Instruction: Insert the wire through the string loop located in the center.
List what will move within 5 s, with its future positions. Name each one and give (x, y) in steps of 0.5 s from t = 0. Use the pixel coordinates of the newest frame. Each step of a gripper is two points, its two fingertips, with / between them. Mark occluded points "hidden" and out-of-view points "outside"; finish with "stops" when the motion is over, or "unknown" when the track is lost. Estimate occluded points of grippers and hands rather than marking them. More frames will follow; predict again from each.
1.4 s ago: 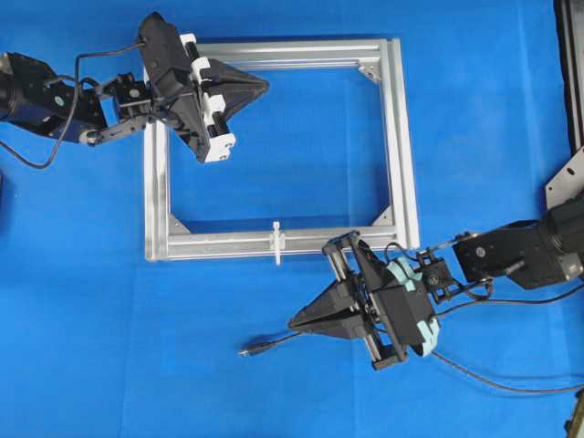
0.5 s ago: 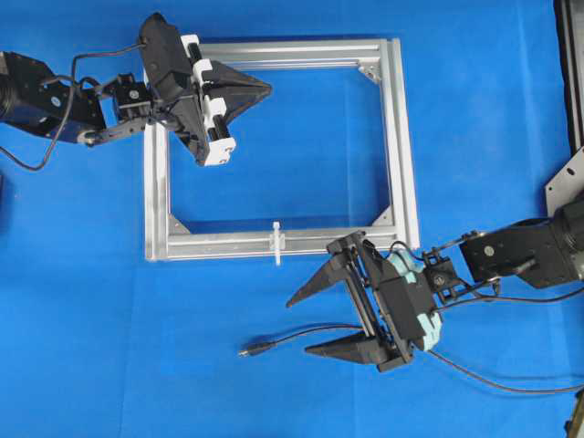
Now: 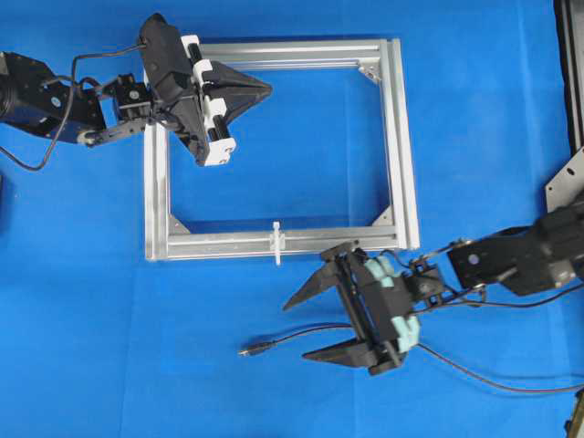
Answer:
black wire with USB plug: (415, 346) (415, 343) (414, 340) (415, 338) (416, 334) (416, 332) (416, 331) (417, 331) (418, 331) (440, 315) (450, 308)
robot's right gripper: (306, 363)/(286, 310) (294, 362)/(280, 313) (291, 347)/(285, 327) (287, 338)/(287, 336) (289, 336)/(289, 334) (293, 333)/(292, 332) (293, 334)/(292, 332) (293, 334)/(292, 332) (293, 334)/(292, 332) (331, 318)/(330, 317) (349, 310)/(348, 309)

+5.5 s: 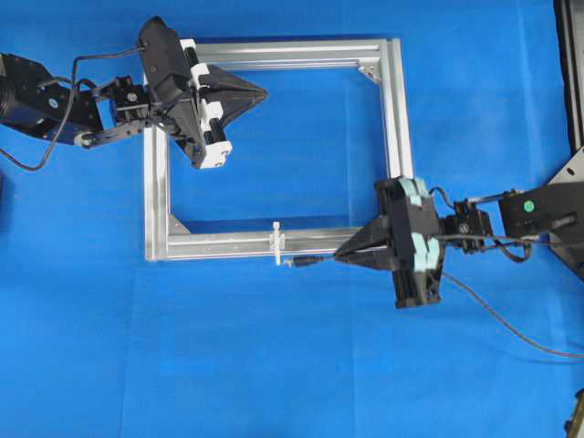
black wire with USB plug: (445, 275) (447, 267) (447, 267) (447, 267) (447, 267) (446, 267) (437, 270) (424, 274) (411, 278) stops
robot's left gripper: (261, 98)/(263, 102) (262, 98)/(263, 102) (261, 98)/(263, 102) (261, 98)/(263, 102) (261, 98)/(263, 102) (261, 98)/(263, 102) (261, 98)/(263, 102) (261, 99)/(263, 102) (261, 101)/(262, 105) (253, 174)/(253, 178) (244, 243)/(243, 248)
robot's right gripper: (338, 261)/(338, 260) (337, 244)/(336, 242) (336, 244)/(336, 243) (336, 244)/(336, 242) (336, 244)/(336, 242) (336, 244)/(336, 242) (318, 246)/(317, 245) (284, 250)/(284, 248) stops

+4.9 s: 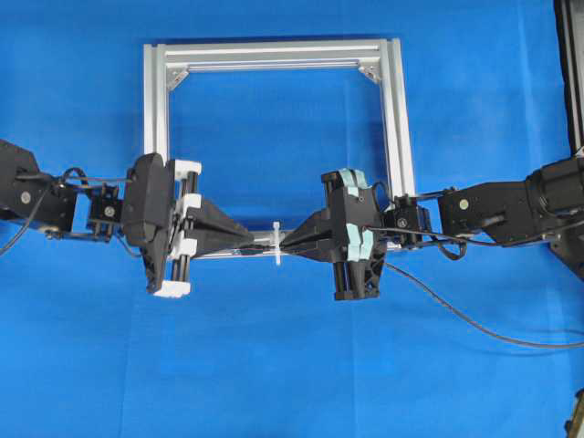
robot's left gripper: (245, 238)/(244, 243) (243, 244)/(243, 248) (245, 227)/(241, 265) (245, 216)/(239, 276) (248, 220)/(243, 279) (248, 220)/(243, 278) (247, 220)/(243, 278) (245, 238)/(244, 255) (245, 239)/(244, 248) (244, 236)/(244, 245) (239, 235)/(239, 244)
robot's right gripper: (282, 250)/(282, 249) (282, 250)/(282, 249) (283, 250)/(283, 249) (283, 250)/(283, 248) (283, 250)/(283, 249) (284, 250)/(284, 249) (284, 250)/(284, 249) (284, 250)/(284, 249) (283, 247)/(283, 246) (286, 266)/(285, 230) (287, 277)/(285, 220)

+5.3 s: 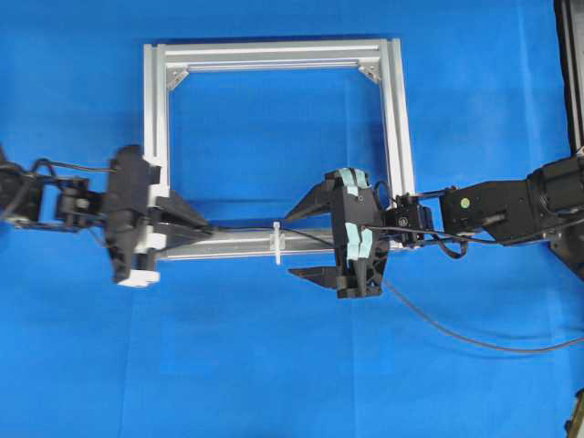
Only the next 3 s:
black wire with USB plug: (387, 286) (356, 285) (345, 286) (346, 291) stops
robot's left gripper: (203, 229)/(202, 237) (139, 220)/(138, 229) (116, 220)/(115, 229) (117, 200)/(112, 250) (118, 199)/(113, 248) (117, 194)/(110, 246) (117, 194)/(110, 246)
robot's right gripper: (288, 278)/(287, 220) (288, 278)/(286, 220) (288, 278)/(287, 220) (288, 278)/(286, 220) (291, 276)/(289, 215) (300, 270)/(296, 206) (299, 270)/(296, 206)

